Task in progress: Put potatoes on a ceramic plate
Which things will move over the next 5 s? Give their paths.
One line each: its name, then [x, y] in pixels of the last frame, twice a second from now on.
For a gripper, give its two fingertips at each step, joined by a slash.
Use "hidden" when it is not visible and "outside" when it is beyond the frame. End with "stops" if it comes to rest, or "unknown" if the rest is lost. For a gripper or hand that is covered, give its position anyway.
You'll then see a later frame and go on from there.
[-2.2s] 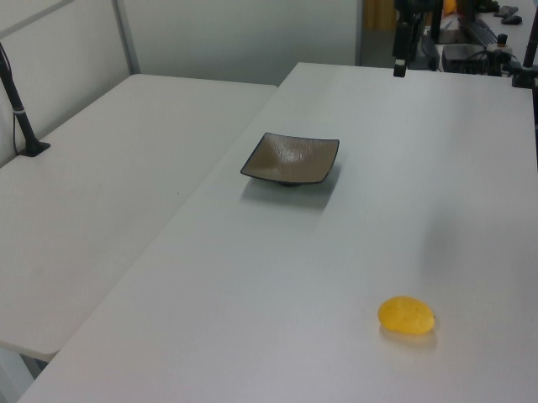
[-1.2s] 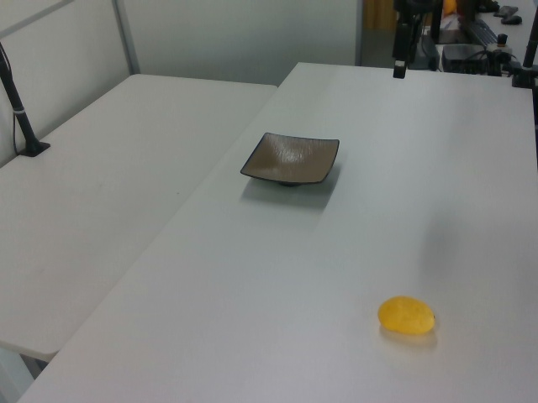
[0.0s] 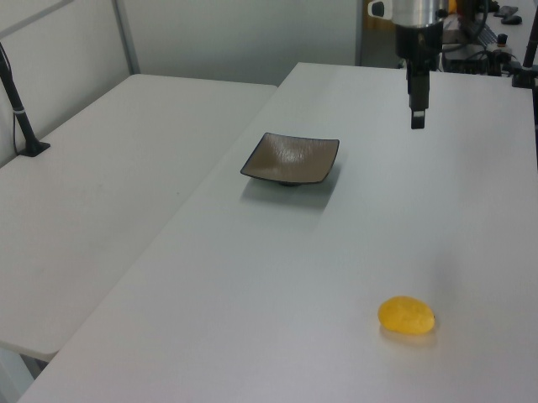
yellow potato: [406, 315] [406, 315] [406, 315] [406, 315] [406, 315] [406, 315] [406, 314] [401, 298] [394, 272] [387, 189] [383, 120]
gripper: [415, 108]/[417, 128] [431, 144]/[435, 165] [426, 197]/[428, 223] [417, 245]/[416, 272] [415, 275]/[414, 305] [409, 292]/[409, 324] [410, 308]/[412, 340] [408, 314]/[409, 336] [399, 281]/[398, 302] [391, 192]/[386, 210] [388, 124]/[385, 137]

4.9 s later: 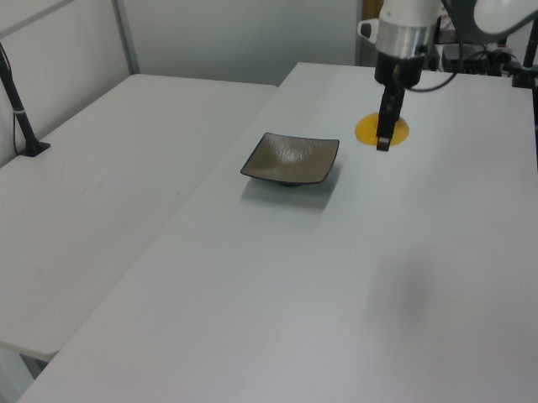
yellow potato: [382, 129] [384, 99] [360, 93] [323, 105] [301, 129] [292, 152] [289, 159] stops
gripper: [387, 139]/[382, 153] [389, 107]/[388, 120] [364, 101]/[361, 112] [325, 111]/[319, 123] [299, 134]/[292, 145] [293, 154]/[287, 166] [295, 151]/[286, 168] [290, 134]/[280, 153] [323, 79]/[313, 96] [383, 46]/[370, 60] [420, 43]/[408, 56]

